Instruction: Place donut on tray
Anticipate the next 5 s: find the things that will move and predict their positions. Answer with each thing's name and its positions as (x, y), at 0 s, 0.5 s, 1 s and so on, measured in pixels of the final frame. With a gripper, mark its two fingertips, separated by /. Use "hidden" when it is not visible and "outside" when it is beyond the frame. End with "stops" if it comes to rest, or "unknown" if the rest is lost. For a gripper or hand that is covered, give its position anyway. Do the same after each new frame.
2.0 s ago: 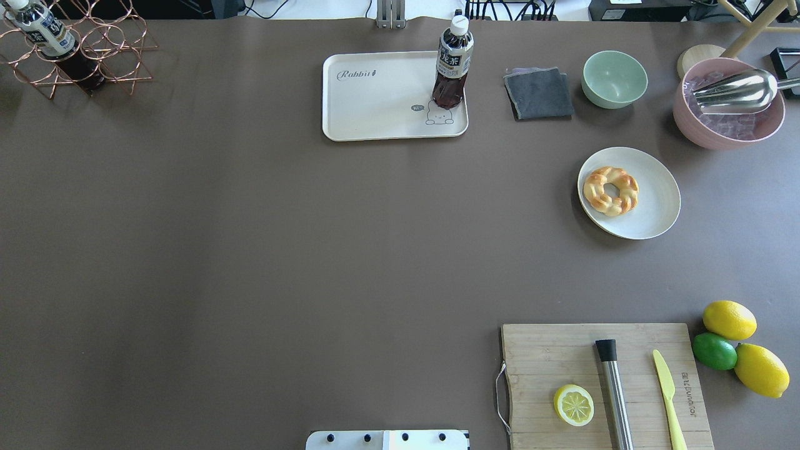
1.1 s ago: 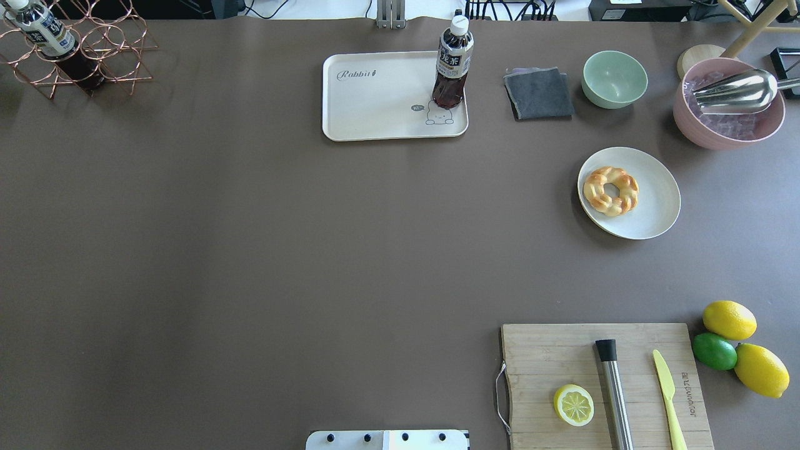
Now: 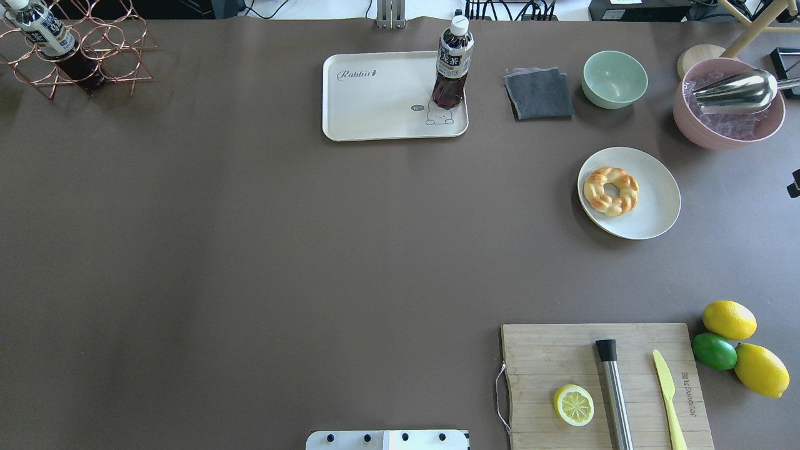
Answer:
white round plate: (629, 193) (629, 193) (629, 193) (629, 193) (629, 193) (629, 193) (629, 193) (611, 189) (565, 180) (508, 180) (417, 205)
golden twisted donut: (611, 191) (611, 191) (611, 191) (611, 191) (611, 191) (611, 191) (611, 191) (594, 188) (547, 180) (489, 180) (400, 204)
robot's right gripper: (792, 194)/outside (724, 181)/(771, 173) (697, 186)/(742, 173) (687, 193)/(733, 183) (667, 188)/(711, 184) (662, 188)/(704, 188) (657, 195)/(690, 197) (669, 198)/(672, 199) (642, 187)/(644, 187) (554, 169)/(556, 169) (447, 191)/(449, 191)

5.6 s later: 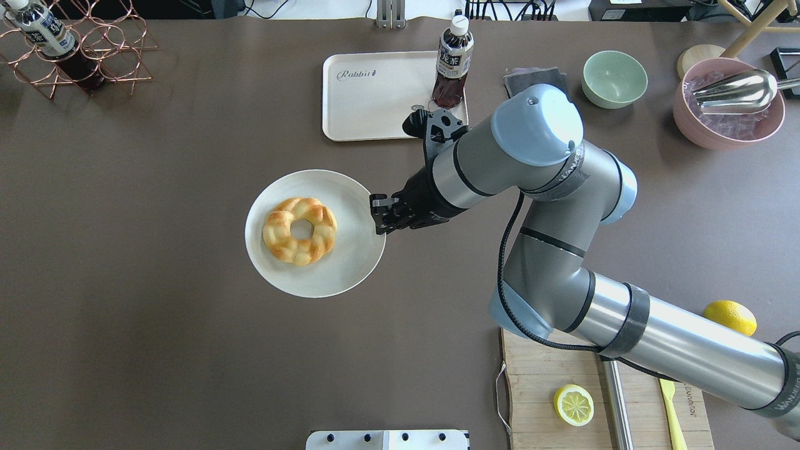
white round plate: (315, 234) (245, 257) (182, 261) (160, 235) (186, 202) (177, 199) (160, 198) (158, 198) (159, 196) (160, 192) (162, 189)
golden twisted donut: (300, 231) (232, 252) (171, 255) (151, 230) (180, 197) (170, 193) (154, 191) (152, 191) (153, 190) (155, 187) (157, 185)
robot's left gripper: outside outside outside outside/(38, 139) (28, 176)/(64, 165) (75, 183)/(113, 170) (90, 183)/(118, 175) (94, 189)/(119, 182) (103, 191)/(119, 188) (111, 189)/(113, 189) (112, 190)/(113, 189)
robot's right gripper: (378, 228)/(381, 228) (314, 253)/(317, 254) (254, 259)/(257, 259) (230, 237)/(233, 237) (251, 207)/(253, 208) (241, 203)/(244, 204) (227, 203)/(229, 203) (224, 203)/(226, 203) (226, 202)/(229, 203) (228, 203)/(230, 204) (208, 200)/(233, 205)

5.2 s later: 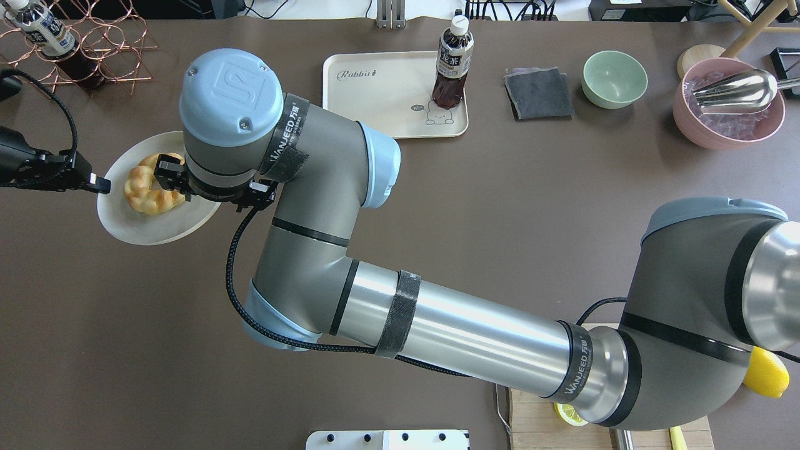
white round plate: (162, 188) (193, 159) (248, 109) (304, 73) (354, 67) (376, 70) (373, 78) (370, 86) stops
golden twisted donut: (158, 184) (188, 156) (241, 107) (294, 73) (342, 68) (365, 71) (364, 81) (364, 90) stops
robot's left gripper: (113, 189)/(114, 189) (138, 169)/(139, 168) (201, 114)/(202, 113) (257, 84)/(258, 83) (310, 85)/(311, 84) (331, 87)/(333, 86) (286, 104)/(314, 92) (168, 130)/(209, 117) outside/(11, 143) outside outside
robot's right gripper: (192, 196)/(237, 205) (193, 187)/(256, 202) (304, 166)/(356, 176) (419, 154)/(464, 157) (520, 166)/(559, 162) (568, 180)/(605, 172) (571, 182)/(608, 173) (583, 183)/(620, 175) (649, 165)/(687, 160) (773, 154)/outside outside

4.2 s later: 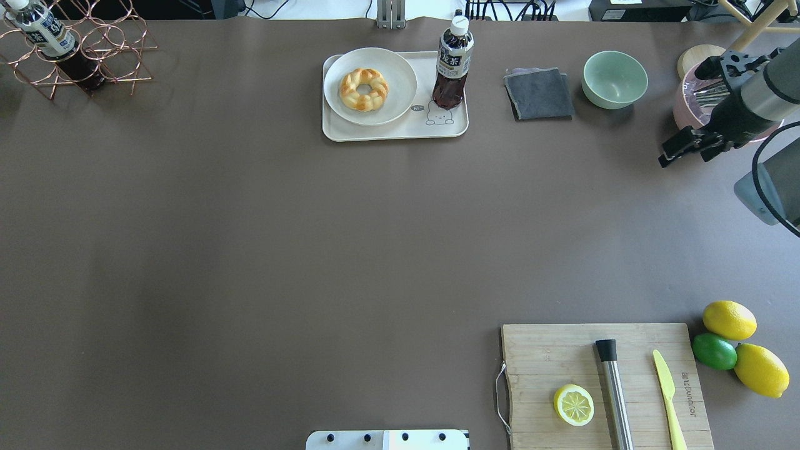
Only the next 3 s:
robot's right gripper: (702, 159)/(742, 152) outside outside outside outside stops

